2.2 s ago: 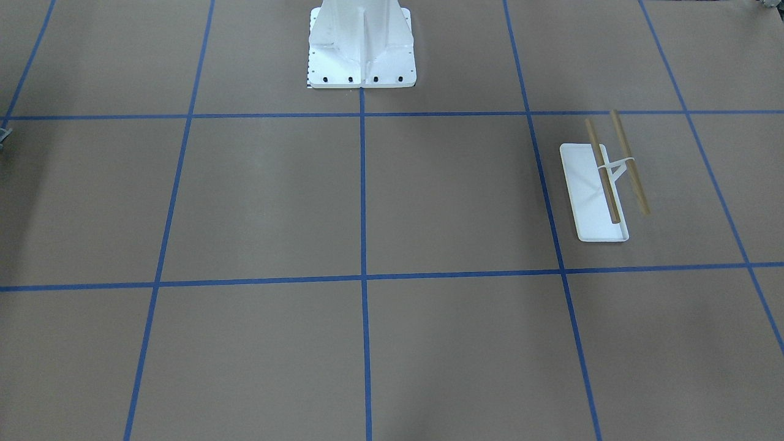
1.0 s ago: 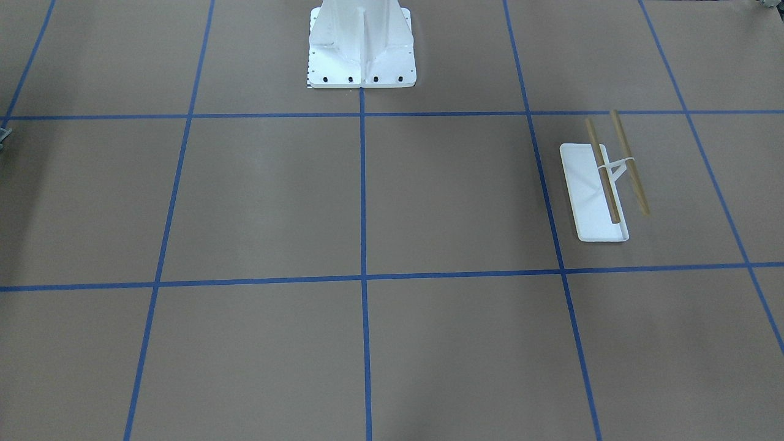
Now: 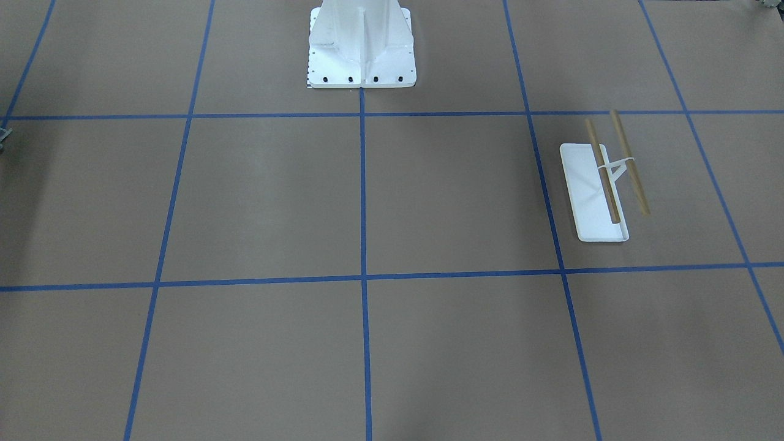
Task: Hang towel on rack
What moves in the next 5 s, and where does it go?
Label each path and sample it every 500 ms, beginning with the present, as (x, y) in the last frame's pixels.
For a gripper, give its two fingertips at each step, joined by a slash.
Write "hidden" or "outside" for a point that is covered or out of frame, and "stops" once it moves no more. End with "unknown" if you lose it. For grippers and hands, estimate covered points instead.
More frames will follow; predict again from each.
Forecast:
grey towel: (2, 137) (2, 137) (2, 137) (2, 137) (2, 137) (2, 137) (2, 137) (2, 146) (8, 165) (22, 198) (37, 231)
robot's left gripper: outside outside outside outside outside outside outside outside outside outside/(741, 243) (653, 258)/(610, 266)

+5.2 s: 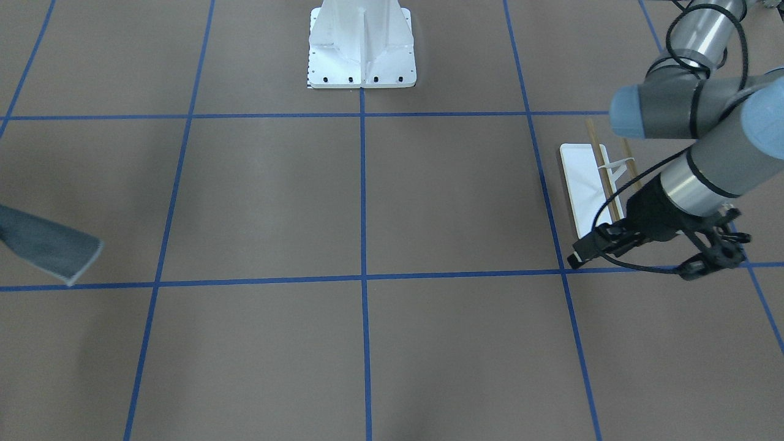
grey towel: (42, 243) (151, 216) (221, 195) (269, 177) (296, 162) (296, 159) (296, 160) (295, 160) (304, 176) (316, 199) (397, 199)
robot's left gripper: (611, 255)/(571, 265) (506, 232)/(470, 251) (435, 212)/(399, 232) (375, 188)/(337, 206) (346, 181)/(309, 197) (329, 175)/(291, 191) (313, 170)/(278, 183) (293, 177)/(289, 178) (295, 181)/(293, 181) (307, 190)/(306, 190) (401, 195)/(400, 195)
robot's right gripper: outside (144, 178)/(142, 179) (252, 146)/(251, 147) (274, 145)/(272, 145) (286, 132)/(284, 133) (288, 127)/(286, 127) (288, 127)/(287, 128) (287, 126)/(286, 127) (284, 115)/(276, 118) (254, 82)/(209, 101) (123, 98)/(51, 110)

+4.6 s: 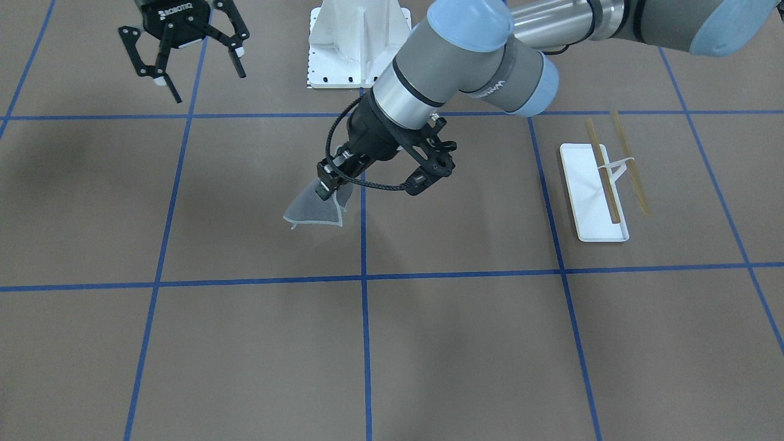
grey towel: (320, 205) (423, 197) (504, 189) (544, 179) (585, 170) (610, 163) (609, 159) (617, 158) (629, 159) (624, 163) (613, 166)
robot's left gripper: (321, 196)/(320, 196) (428, 191)/(427, 192) (532, 186)/(532, 186) (619, 187)/(619, 188) (646, 163)/(646, 164) (622, 151)/(622, 152) (641, 147)/(641, 147) (664, 151)/(664, 152) (684, 157)/(684, 157) (688, 161)/(687, 164) (702, 161)/(700, 185)
robot's right gripper: (236, 78)/(178, 100) (74, 100)/outside outside outside stops

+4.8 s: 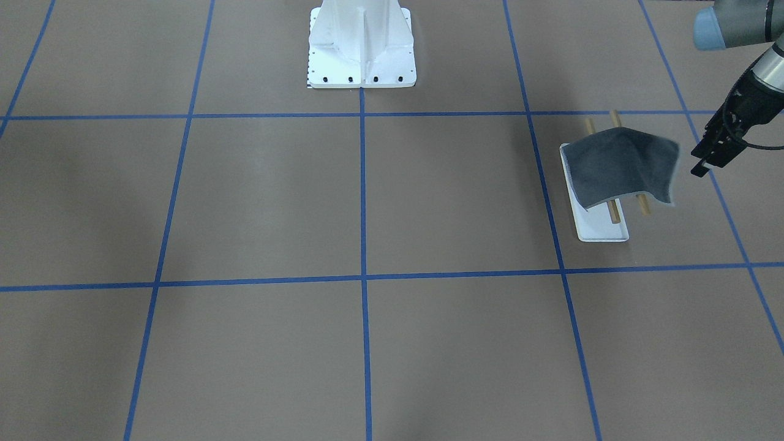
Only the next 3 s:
robot's left gripper: (694, 159)/(693, 175) (710, 166)/(698, 186) outside/(751, 195) outside outside outside outside

